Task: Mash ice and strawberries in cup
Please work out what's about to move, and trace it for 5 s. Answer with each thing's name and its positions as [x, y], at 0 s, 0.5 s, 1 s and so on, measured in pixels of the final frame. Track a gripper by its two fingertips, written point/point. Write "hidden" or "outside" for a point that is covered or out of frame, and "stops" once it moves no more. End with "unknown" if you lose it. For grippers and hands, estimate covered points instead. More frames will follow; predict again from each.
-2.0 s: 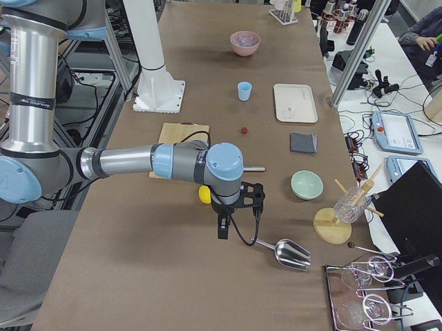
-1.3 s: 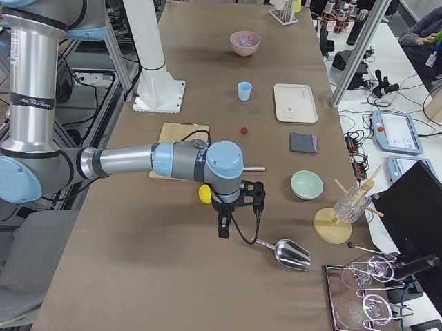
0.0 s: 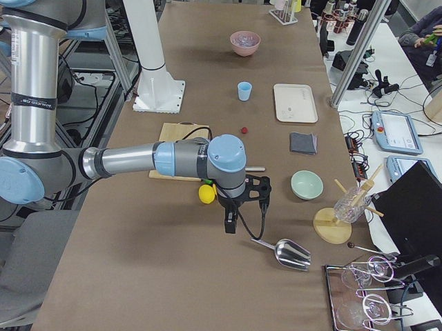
robot's left gripper: outside/[240, 4] outside/[246, 5] outside/[253, 5] [257, 2]/[253, 7] [255, 12]/[252, 18] [253, 26]/[249, 32] [247, 35]/[245, 42] [244, 36]/[242, 43] stops
robot's right gripper: [235, 203]/[233, 229] [240, 198]/[240, 224] [246, 186]/[250, 212] [248, 177]/[250, 200] [249, 174]/[250, 197] [246, 176]/[248, 199] stops

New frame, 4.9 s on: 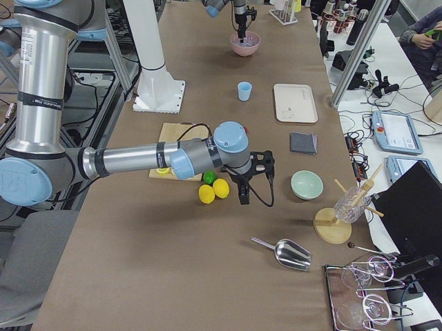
clear ice cube: [242, 41] [242, 41] [242, 40] [245, 39] [247, 39] [249, 42] [249, 53] [248, 62] [246, 70] [244, 77] hidden
robot's left gripper: [243, 39]/[241, 44] [243, 40]/[242, 44] [243, 41]/[242, 43] [243, 41]/[242, 42] [246, 40]/[245, 42] [252, 42]/[252, 43] [250, 56]/[250, 57] [243, 73]/[243, 74] [243, 83]/[243, 84] [243, 81]/[243, 84] [240, 70]/[239, 77]

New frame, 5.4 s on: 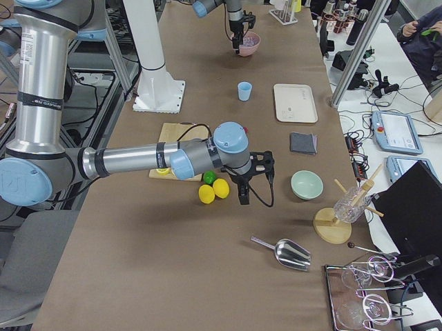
robot's left gripper: [241, 50]/[237, 58] [242, 36]/[237, 45] [247, 35]/[240, 43] [247, 33]/[240, 41] [247, 35]/[239, 41] [246, 35]/[238, 42] [242, 39]/[236, 44] stops

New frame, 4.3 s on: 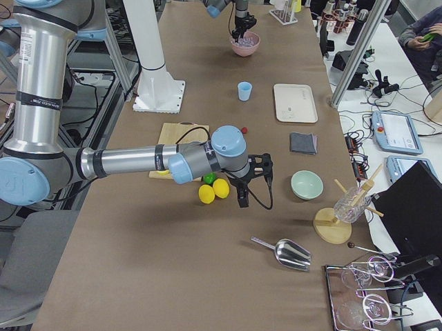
clear ice cube: [239, 41] [239, 41] [239, 41] [239, 41] [239, 41] [240, 39] [243, 36] [246, 40] [249, 46] [245, 58] [242, 70]
robot's left gripper: [241, 40]/[236, 44] [241, 41]/[236, 44] [242, 40]/[236, 45] [241, 41]/[236, 45] [240, 42]/[237, 44] [240, 42]/[237, 44] [244, 38]/[241, 39] [250, 37]/[248, 39] [249, 49]/[248, 50] [243, 70]/[243, 71] [239, 80]/[239, 82]

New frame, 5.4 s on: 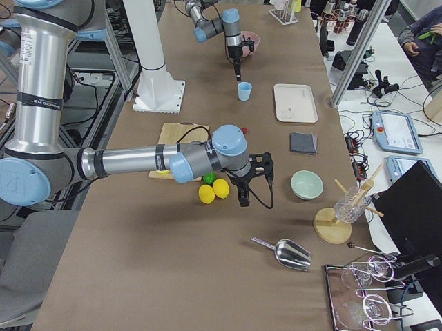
robot's left gripper: [239, 80]/[239, 83] [239, 72]/[238, 78] [244, 52]/[240, 60] [250, 36]/[243, 43] [255, 35]/[246, 42] [254, 37]/[244, 42] [251, 39]/[243, 43] [250, 41]/[241, 44] [249, 42]/[242, 45] [250, 41]/[243, 44] [253, 40]/[247, 44]

